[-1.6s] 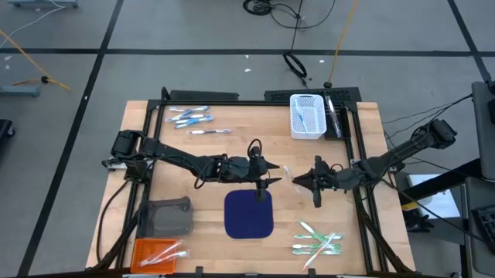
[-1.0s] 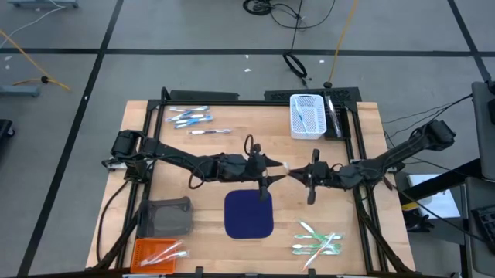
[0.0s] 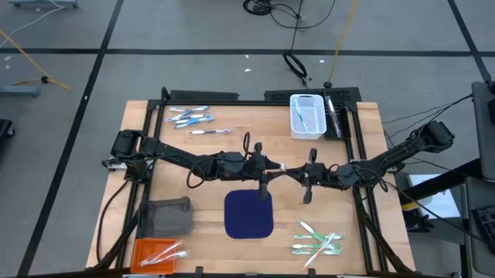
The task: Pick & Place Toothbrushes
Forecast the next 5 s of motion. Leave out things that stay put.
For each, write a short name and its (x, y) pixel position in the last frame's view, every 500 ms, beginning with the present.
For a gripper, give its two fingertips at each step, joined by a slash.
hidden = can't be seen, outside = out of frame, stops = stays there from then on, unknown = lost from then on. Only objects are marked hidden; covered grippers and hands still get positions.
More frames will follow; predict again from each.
orange and white toothbrush: (283, 171) (276, 173) (268, 175) (239, 192) (211, 213) (189, 233) (171, 245) (163, 253) (159, 253) stops
robot's left gripper: (287, 169)/(287, 173) (287, 171)/(287, 171) (276, 173)/(276, 173) (241, 189)/(241, 190) (216, 208)/(216, 209) (195, 228)/(195, 228) (177, 237)/(177, 237) (168, 243)/(168, 243) (163, 241)/(164, 243) (158, 242)/(161, 246) (165, 245)/(167, 248)

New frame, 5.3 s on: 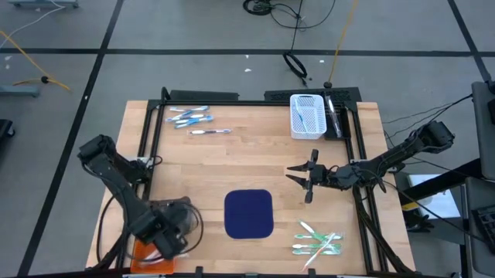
purple and white toothbrush: (210, 131) (210, 131) hidden (210, 131) (210, 131) (210, 131) (210, 131) (210, 131) (210, 131) (212, 135) (216, 139)
robot's left gripper: (170, 225)/(173, 228) (188, 192)/(190, 195) (203, 158)/(205, 162) (211, 129)/(213, 132) (212, 128)/(213, 132) (215, 131)/(216, 134) (216, 130)/(218, 134) (217, 127)/(221, 134) (220, 130)/(223, 138) (222, 135)/(222, 136) (225, 135)/(225, 135)

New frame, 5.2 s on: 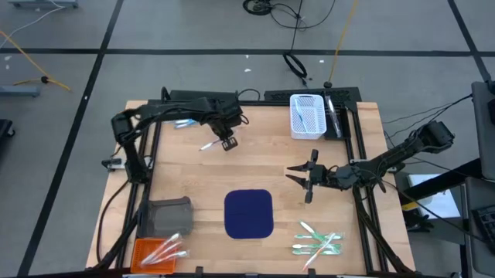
purple and white toothbrush: (219, 141) (244, 149) (266, 161) (280, 167) (285, 167) (284, 164) (287, 165) (291, 168) (291, 168) (296, 161) (319, 141)
robot's left gripper: (230, 136)/(230, 136) (257, 147)/(257, 147) (275, 160)/(275, 160) (285, 166)/(285, 166) (287, 163)/(287, 163) (286, 160)/(286, 160) (289, 161)/(289, 161) (292, 164)/(292, 164) (291, 163)/(291, 164) (282, 159)/(283, 162) (281, 164)/(281, 167)
robot's right gripper: (286, 174)/(287, 169) (286, 169)/(287, 164) (286, 165)/(288, 159) (287, 163)/(289, 157) (287, 163)/(288, 158) (287, 163)/(288, 158) (287, 163)/(289, 157) (287, 162)/(288, 159) (287, 161)/(287, 161) (294, 154)/(294, 154) (321, 126)/(321, 125)

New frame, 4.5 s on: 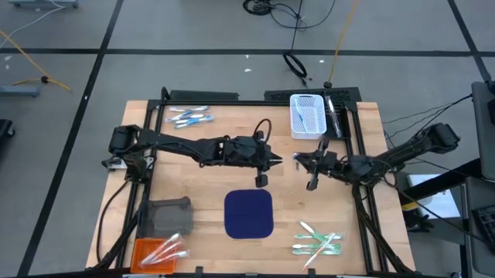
purple and white toothbrush: (296, 161) (319, 141) (341, 122) (343, 115) (340, 113) (339, 114) (338, 115) stops
robot's left gripper: (282, 159)/(283, 162) (281, 164)/(281, 167) (281, 166)/(281, 169) (281, 171)/(281, 174) stops
robot's right gripper: (294, 154)/(294, 154) (321, 126)/(321, 125) (345, 109)/(345, 109) (343, 104)/(344, 104) (340, 99)/(340, 99) (339, 99)/(340, 99) (338, 99)/(341, 98) (337, 100)/(343, 98) (330, 103)/(337, 100) (302, 135)/(305, 129) (299, 180)/(298, 174)

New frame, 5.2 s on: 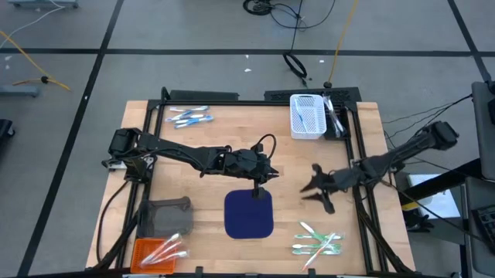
green and white toothbrush: (316, 235) (317, 236) (317, 236) (318, 237) (318, 233) (317, 229) (314, 222) (306, 200) (304, 182) (299, 170) (293, 167)
robot's left gripper: (279, 172)/(279, 175) (279, 172)/(279, 175) (274, 174)/(275, 177) (274, 174)/(274, 177) (274, 174)/(274, 177) (274, 174)/(274, 177) (274, 174)/(275, 177) (280, 172)/(280, 175) (287, 171)/(287, 174) (291, 165)/(291, 175) (293, 164)/(293, 175)
robot's right gripper: (303, 198)/(301, 193) (308, 218)/(307, 213) (311, 229)/(310, 224) (313, 236)/(312, 232) (315, 239)/(314, 234) (314, 233)/(314, 232) (302, 220)/(302, 220) (295, 191)/(295, 191) (297, 177)/(297, 176) (294, 166)/(294, 166) (290, 162)/(290, 162)

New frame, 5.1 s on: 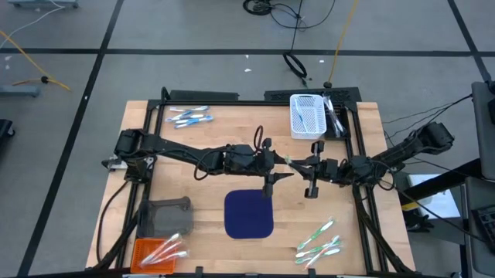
green and white toothbrush: (292, 167) (290, 167) (289, 168) hidden hidden hidden (168, 214) (165, 216) (163, 218) (165, 220) (168, 220)
robot's left gripper: (294, 163)/(294, 173) (294, 166)/(295, 168) (294, 167)/(294, 168) (269, 173)/(269, 174) (238, 178)/(238, 179) (214, 186)/(214, 186) (184, 199)/(184, 200) (167, 209)/(167, 209) (159, 216)/(159, 216) (157, 215)/(159, 217) (157, 210)/(162, 214)
robot's right gripper: (289, 163)/(289, 163) (288, 164)/(288, 163) (287, 166)/(288, 163) (286, 170)/(287, 163) (285, 171)/(286, 164) (283, 173)/(284, 167) stops

